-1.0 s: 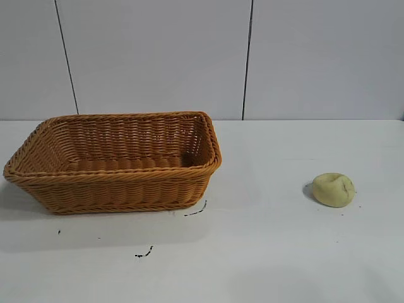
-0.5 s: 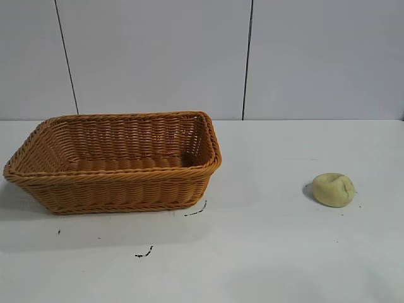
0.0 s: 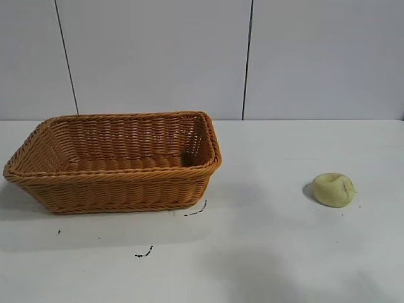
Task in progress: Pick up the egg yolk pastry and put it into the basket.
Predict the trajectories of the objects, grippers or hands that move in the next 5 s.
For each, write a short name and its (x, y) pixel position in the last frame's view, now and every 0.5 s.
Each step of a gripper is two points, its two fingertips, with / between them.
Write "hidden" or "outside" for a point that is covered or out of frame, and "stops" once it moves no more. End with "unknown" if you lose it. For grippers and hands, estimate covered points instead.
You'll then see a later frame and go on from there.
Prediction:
pale yellow egg yolk pastry: (333, 189) (333, 189) (333, 189) (333, 189) (336, 185) (344, 139) (295, 65) (179, 76) (132, 144) (125, 164) (125, 165)
black robot gripper: outside (398, 124)/(403, 118) (340, 154)/(396, 148) (319, 187)/(371, 181) (327, 192)/(349, 183) (337, 147)/(353, 136) (288, 72)/(306, 60) (173, 83)/(189, 70) (125, 152)/(140, 141) (126, 114)/(167, 103) (247, 96)/(288, 91)

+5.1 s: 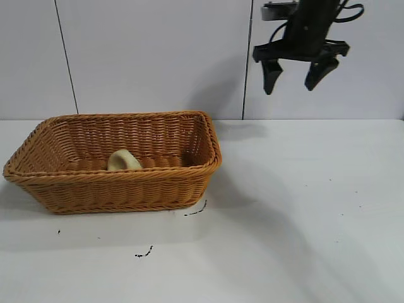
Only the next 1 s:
black robot gripper: (268, 94)/(309, 90) (313, 98)/(357, 95) (384, 91)/(403, 88)

